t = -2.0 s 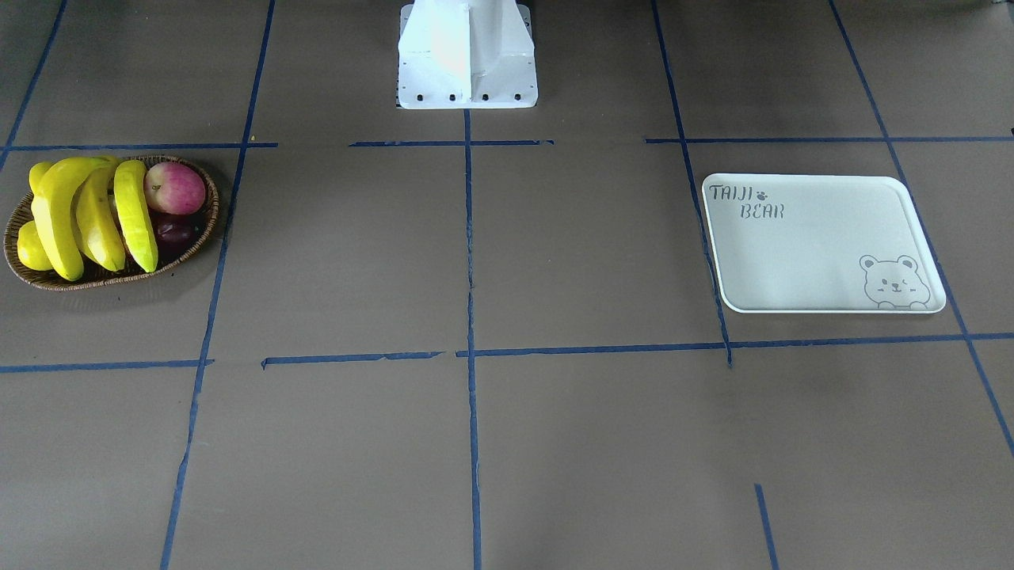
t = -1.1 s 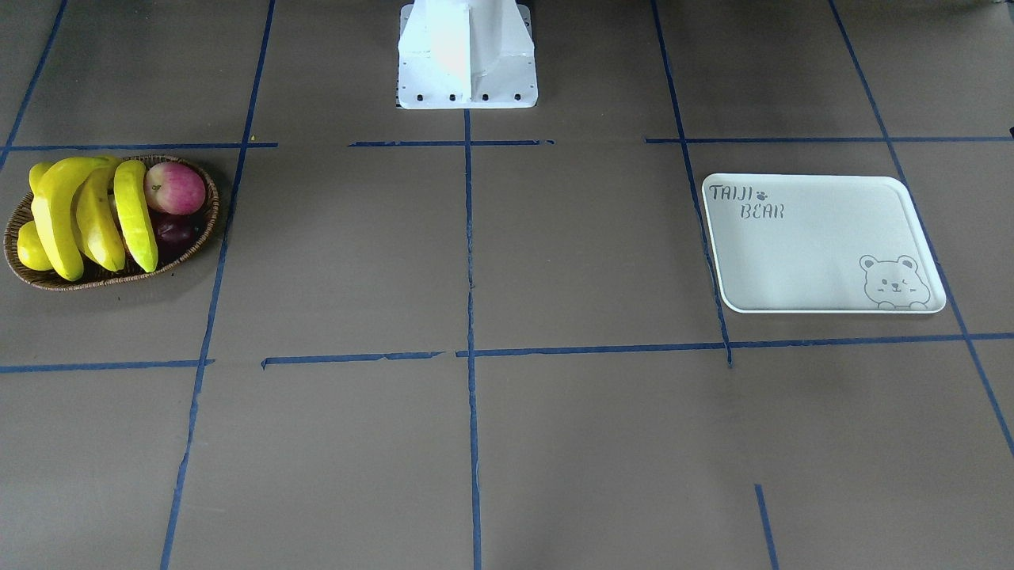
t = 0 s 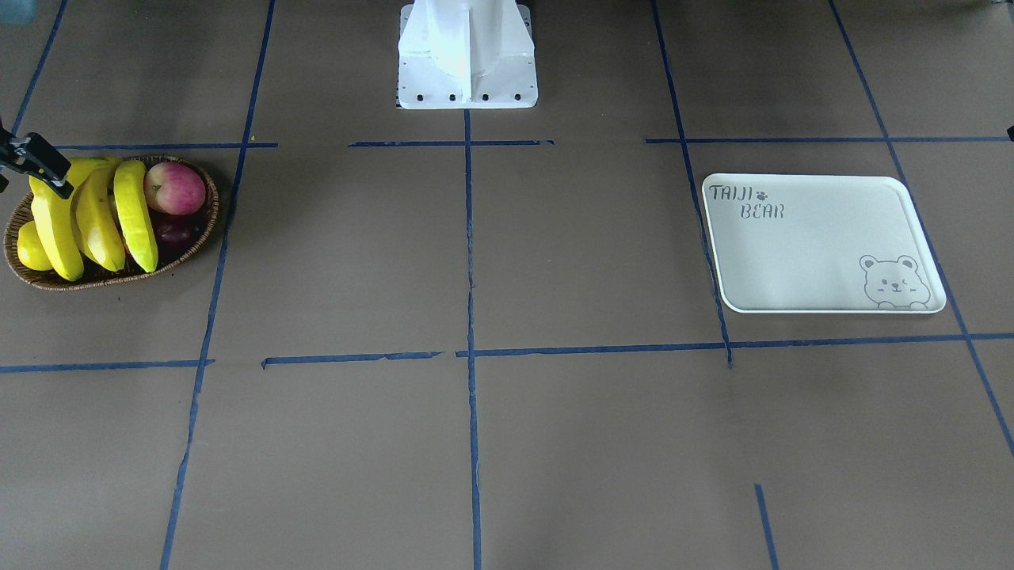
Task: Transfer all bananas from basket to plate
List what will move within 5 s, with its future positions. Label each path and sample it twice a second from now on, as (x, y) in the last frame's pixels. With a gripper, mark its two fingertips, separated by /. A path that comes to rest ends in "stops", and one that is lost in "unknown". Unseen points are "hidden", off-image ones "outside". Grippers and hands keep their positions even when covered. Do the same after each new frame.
yellow banana: (59, 217) (59, 217) (64, 215) (81, 209) (149, 211) (244, 217) (341, 214) (403, 188) (465, 162) (499, 140) (515, 121)
robot's left gripper: outside/(1012, 137) outside/(1012, 137) outside/(1012, 136) outside/(1006, 137) outside/(980, 142) (1010, 174)/(953, 158) (916, 184)/(864, 166) (782, 177)/(734, 170) (680, 143)/(636, 151) (618, 120)/(576, 133) (574, 125)/(529, 138)
robot's right gripper: (66, 195)/(6, 189) (79, 202)/(24, 196) (76, 203)/(51, 201) (84, 189)/(61, 189) (137, 185)/(113, 190) (228, 193)/(205, 202) (351, 190)/(329, 198) (434, 166)/(413, 174) (482, 138)/(462, 148) (514, 109)/(496, 120) (528, 88)/(510, 101)

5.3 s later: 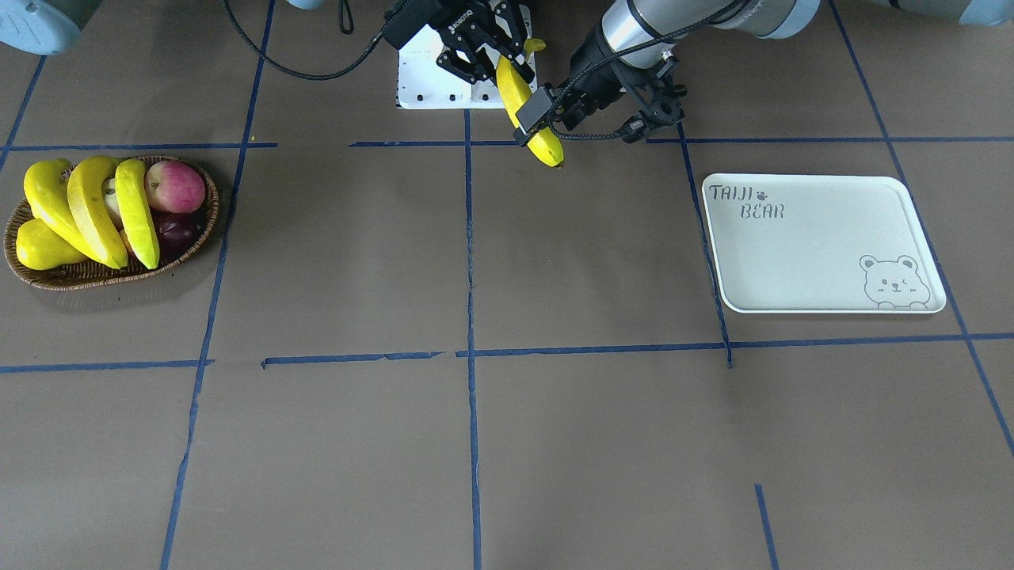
yellow banana: (524, 109) (527, 109) (529, 108) (557, 126) (635, 159) (753, 181) (840, 209) (883, 229) (902, 241) stops
robot's left gripper: (564, 127)/(520, 141) (548, 131)/(515, 141) (538, 136)/(522, 140) (559, 151)/(545, 157) (636, 193)/(623, 201) (763, 215)/(748, 221) (861, 231)/(846, 237) (899, 261)/(885, 267) (914, 266)/(900, 271) (946, 264)/(916, 270) (983, 246)/(937, 243)
robot's right gripper: (534, 82)/(515, 95) (535, 82)/(516, 95) (541, 71)/(513, 92) (525, 71)/(477, 104) (452, 129)/(398, 150) (325, 166)/(266, 183) (177, 175)/(113, 198) (133, 178)/(68, 203) stops

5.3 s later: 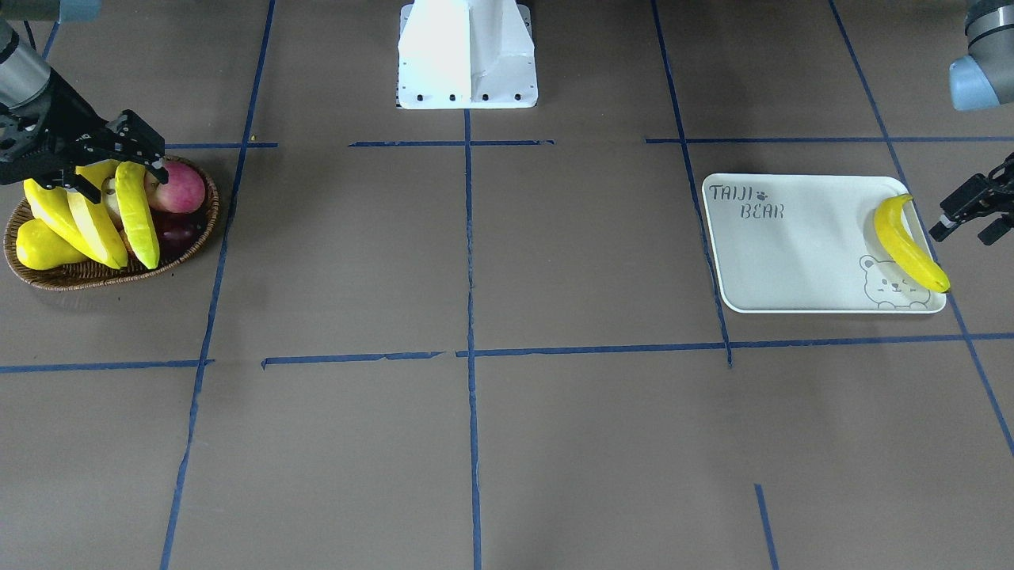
greenish-yellow banana: (136, 212) (136, 212) (136, 212) (137, 213) (141, 212) (159, 197) (236, 195) (316, 194) (395, 193) (455, 175) (502, 158)
robot's left gripper: (981, 242)/(936, 238) (980, 241)/(935, 238) (981, 241)/(936, 238) (981, 241)/(936, 238) (980, 241)/(936, 238) (963, 237)/(920, 227) (889, 232)/(851, 213) (772, 229)/(737, 215) (625, 206)/(592, 196) (553, 187)/(517, 178) (537, 185)/(501, 179)
robot's right gripper: (162, 181)/(99, 199) (167, 180)/(109, 193) (163, 182)/(114, 193) (152, 188)/(122, 194) (150, 188)/(127, 193) (168, 168)/(145, 176) (229, 166)/(208, 175) (314, 177)/(297, 188) (401, 169)/(385, 181) (487, 140)/(471, 154) (516, 128)/(498, 141)

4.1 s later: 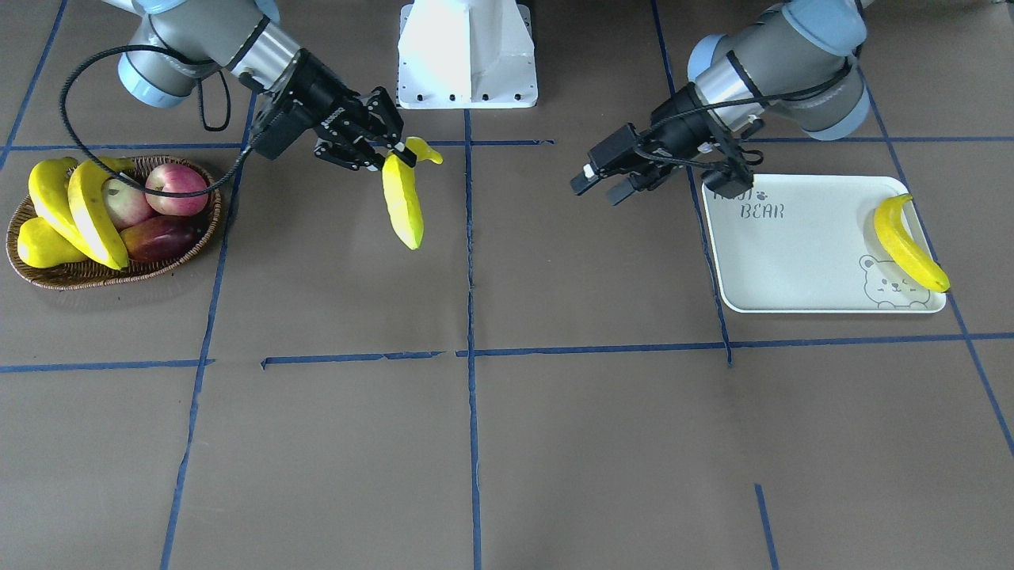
greenish-yellow banana: (404, 193) (462, 172) (503, 158) (508, 158) (513, 155) (518, 151) (521, 149) (521, 150) (521, 150) (539, 152) (604, 163)
robot's left gripper: (612, 202)/(578, 192) (549, 187)/(513, 179) (537, 185)/(501, 179) (536, 185)/(499, 178) (534, 185)/(497, 179) (528, 188)/(498, 183) (527, 185)/(501, 181) (525, 182)/(500, 178) (519, 183)/(505, 181) (528, 186)/(514, 185) (605, 207)/(594, 208)
robot's right gripper: (413, 166)/(396, 178) (492, 138)/(475, 151) (517, 127)/(499, 141) (520, 129)/(502, 142) (528, 120)/(511, 134) (531, 119)/(513, 133) (531, 119)/(513, 132) (531, 119)/(513, 132) (531, 119)/(513, 132) (531, 104)/(492, 132) (474, 102)/(420, 128)

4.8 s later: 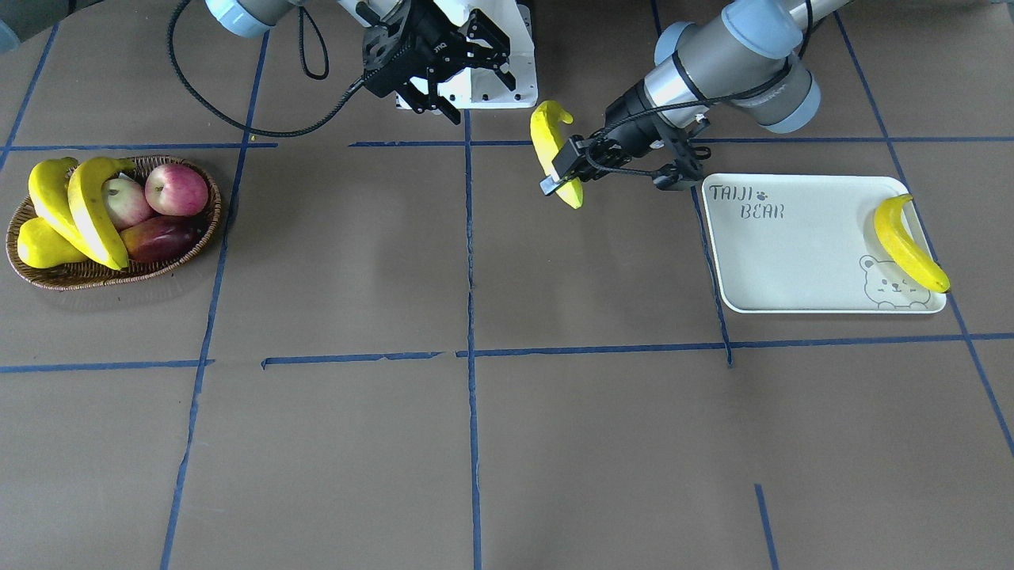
greenish-yellow banana: (555, 154) (655, 172) (756, 191) (829, 210) (870, 227) (874, 240) (878, 254) (881, 263) stops
robot's left gripper: (555, 191)/(542, 190) (669, 222)/(659, 226) (771, 232)/(763, 240) (852, 237)/(841, 245) (891, 257)/(881, 267) (922, 263)/(903, 280) (926, 238)/(897, 254) (872, 224)/(837, 231) (861, 220)/(826, 226) stops
robot's right gripper: (514, 89)/(463, 121) (424, 124)/(369, 145) (338, 157)/(276, 169) (248, 147)/(182, 161) (235, 145)/(169, 161) (235, 145)/(168, 162) (225, 142)/(157, 158) (174, 122)/(105, 139) (131, 130)/(67, 151) (71, 156)/(14, 182) (48, 170)/outside

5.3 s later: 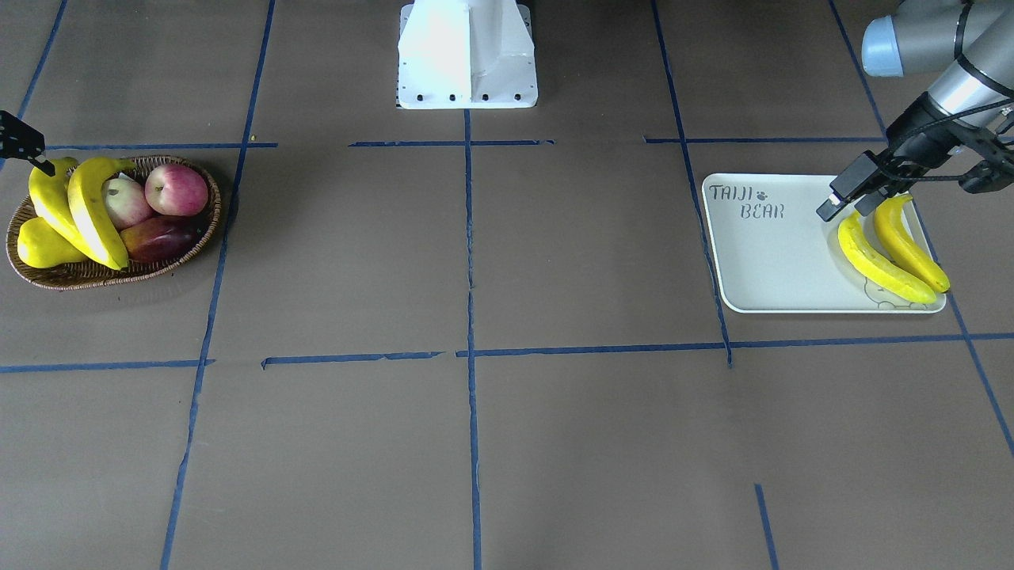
thick yellow banana: (57, 207) (61, 211) (64, 215) (55, 220) (43, 226) (31, 233) (37, 244) (149, 257) (287, 246) (404, 224) (471, 196)
robot's left gripper: (858, 213)/(822, 218) (858, 213)/(822, 217) (858, 213)/(823, 218) (858, 213)/(822, 218) (858, 213)/(822, 218) (856, 213)/(821, 217) (843, 212)/(807, 214) (789, 212)/(753, 209) (724, 209)/(691, 208) (657, 197)/(626, 201) (604, 193)/(574, 202)
robot's right gripper: (51, 173)/outside (65, 173)/(10, 197) (74, 174)/(27, 196) (71, 184)/(47, 195) (73, 186)/(50, 198) (28, 189)/(3, 202) (32, 198)/(6, 212) (146, 213)/(124, 228) (297, 207)/(275, 221) (418, 180)/(397, 194) (490, 152)/(469, 166)

